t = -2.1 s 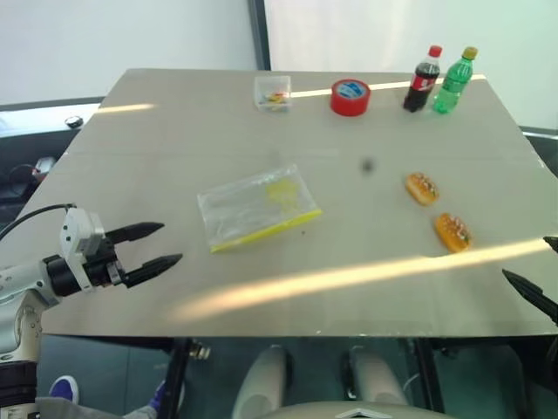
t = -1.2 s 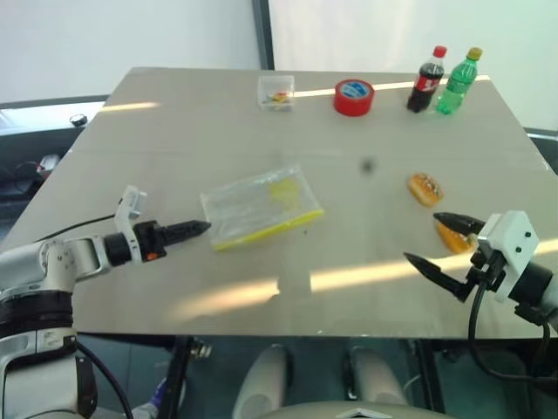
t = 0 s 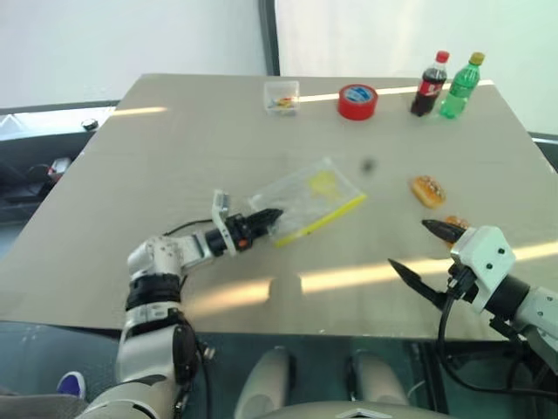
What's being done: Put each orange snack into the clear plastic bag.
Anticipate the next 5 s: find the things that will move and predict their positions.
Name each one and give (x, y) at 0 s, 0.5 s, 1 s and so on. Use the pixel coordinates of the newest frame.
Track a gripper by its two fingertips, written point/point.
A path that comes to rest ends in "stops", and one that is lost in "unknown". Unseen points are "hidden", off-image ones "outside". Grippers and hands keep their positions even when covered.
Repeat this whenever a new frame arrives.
clear zip bag with yellow seal: (307, 201) (318, 196) (320, 191) (319, 187) (320, 182) (331, 172) (324, 163) (325, 163) (331, 166) (329, 168) (328, 169)
left gripper: (283, 210)/(276, 223) (301, 199)/(297, 204) (304, 192)/(300, 195) (303, 181)/(300, 186) (297, 176)/(296, 181) (270, 175)/(287, 183) (307, 170)/(321, 192) (313, 180)/(317, 183) (299, 172)/(302, 175) (302, 176)/(305, 178) (304, 177)/(306, 180)
right gripper: (387, 258)/(421, 221) (370, 242)/(401, 203) (358, 220)/(379, 188) (356, 200)/(363, 178) (357, 180)/(356, 167) (365, 158)/(368, 151) (350, 150)/(353, 147) (349, 152)/(352, 148) (363, 166)/(368, 159) (346, 168)/(358, 161) (335, 173)/(354, 162)

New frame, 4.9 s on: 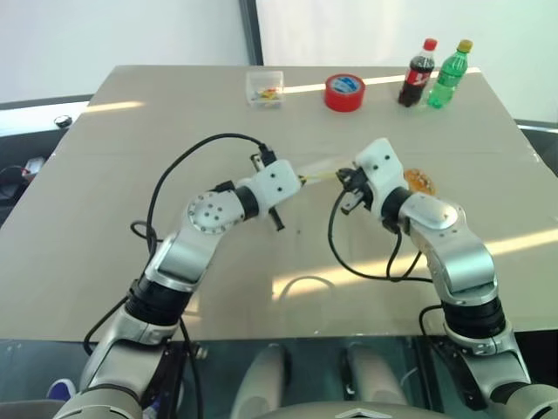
clear zip bag with yellow seal: (328, 169) (328, 168) (328, 168) (323, 181) (318, 183) (313, 186) (304, 175) (303, 172) (307, 169) (312, 167) (307, 174)
orange bun with sprinkles: (421, 187) (421, 187) (421, 187) (421, 187) (421, 187) (421, 187) hidden (419, 180) (393, 178) (351, 175) (335, 179)
left gripper: (303, 177)/(306, 180) (304, 176)/(307, 179) (306, 182)/(309, 184) (309, 193)/(310, 197) (302, 195)/(304, 199) (294, 196)/(296, 201) (283, 191)/(286, 194) (281, 188)/(285, 191) (284, 185)/(287, 189) (286, 182)/(289, 186) (290, 190)/(294, 193)
right gripper: (336, 173)/(354, 161) (333, 174)/(350, 163) (330, 175)/(349, 164) (330, 183)/(341, 176) (329, 195)/(342, 175) (327, 208)/(344, 173) (363, 194)/(390, 163) (399, 186)/(425, 168) (385, 182)/(405, 171) (348, 182)/(361, 170) (332, 186)/(346, 173)

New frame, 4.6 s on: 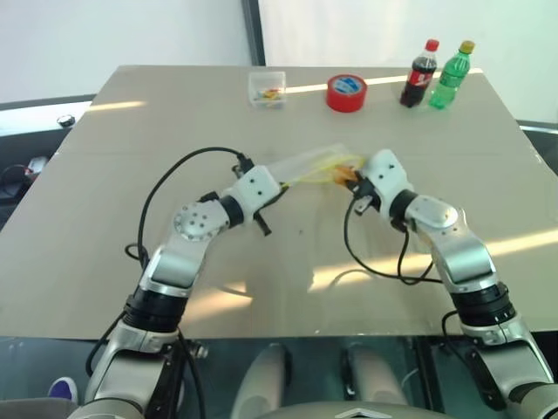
clear zip bag with yellow seal: (311, 168) (306, 175) (301, 183) (302, 183) (306, 179) (308, 178) (309, 178) (306, 180) (301, 184) stops
orange bun with sprinkles: (348, 176) (332, 179) (317, 182) (320, 180) (326, 177) (325, 178) (325, 178) (323, 179) (318, 181) (310, 182) (307, 185)
orange bun with sprinkles: hidden hidden (451, 230) (451, 230) (451, 230) (449, 228) (406, 209) (357, 195) (323, 191) (304, 187) (317, 188)
left gripper: (286, 182)/(289, 186) (291, 192)/(295, 195) (297, 201)/(300, 205) (289, 199)/(293, 203) (283, 190)/(287, 193) (285, 185)/(290, 189) (287, 185)/(291, 189) (288, 193)/(292, 196) (289, 205)/(292, 209) (289, 208)/(292, 211) (281, 195)/(286, 199)
right gripper: (344, 182)/(357, 171) (329, 186)/(343, 174) (315, 190)/(328, 177) (319, 192)/(337, 171) (376, 200)/(404, 187) (424, 222)/(452, 214) (396, 217)/(418, 208) (351, 206)/(370, 195) (320, 203)/(337, 189) (304, 197)/(320, 180) (329, 200)/(345, 165)

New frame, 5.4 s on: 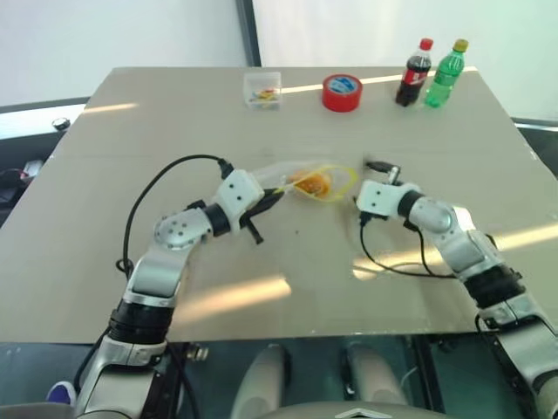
clear zip bag with yellow seal: (300, 183) (300, 182) (323, 141) (330, 179) (324, 186) stops
orange bun with sprinkles: (307, 182) (307, 182) (344, 156) (343, 175) (335, 182) stops
orange bun with sprinkles: (316, 184) (316, 183) (323, 159) (323, 174) (316, 182) stops
left gripper: (281, 189)/(285, 192) (278, 188)/(283, 191) (281, 114)/(286, 118) (294, 182)/(296, 186) (292, 183)/(295, 187) (295, 185)/(297, 189) (297, 187)/(299, 191) (297, 188)/(299, 192) stops
right gripper: (353, 197)/(364, 163) (350, 183)/(350, 177) (383, 105)/(383, 96) (383, 192)/(384, 185) (371, 217)/(384, 191) (328, 203)/(336, 181) (307, 199)/(310, 184) (299, 197)/(301, 185) (301, 196)/(303, 185) (303, 194)/(304, 186) (318, 198)/(318, 191)

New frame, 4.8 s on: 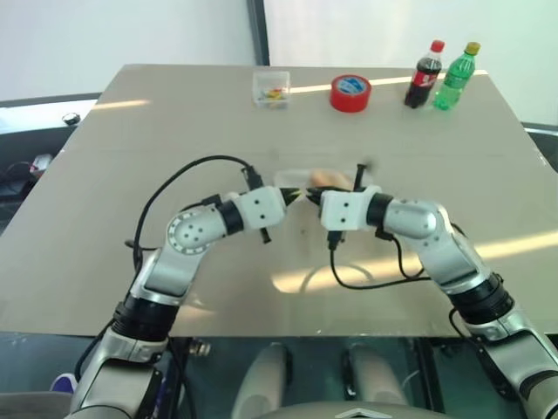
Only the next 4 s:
clear zip bag with yellow seal: (324, 186) (326, 188) (317, 188) (313, 170) (314, 173) (315, 176) (319, 177) (329, 179) (330, 190)
orange bun with sprinkles: (333, 182) (337, 183) (330, 185) (324, 181) (325, 184) (325, 187) (332, 183) (343, 178) (348, 184)
orange bun with sprinkles: (319, 182) (322, 184) (315, 184) (307, 180) (307, 182) (308, 185) (314, 182) (325, 177) (329, 183)
left gripper: (299, 189)/(301, 193) (303, 192)/(304, 197) (278, 182)/(280, 187) (269, 148)/(274, 152) (273, 151)/(277, 154) (277, 153)/(281, 157) (284, 165)/(287, 169) (292, 184)/(294, 189) (294, 207)/(296, 211)
right gripper: (306, 196)/(306, 189) (336, 201)/(337, 194) (414, 180)/(416, 174) (408, 155)/(411, 148) (385, 166)/(390, 155) (362, 178)/(369, 162) (367, 179)/(368, 172) (379, 188)/(379, 181) (382, 209)/(382, 201)

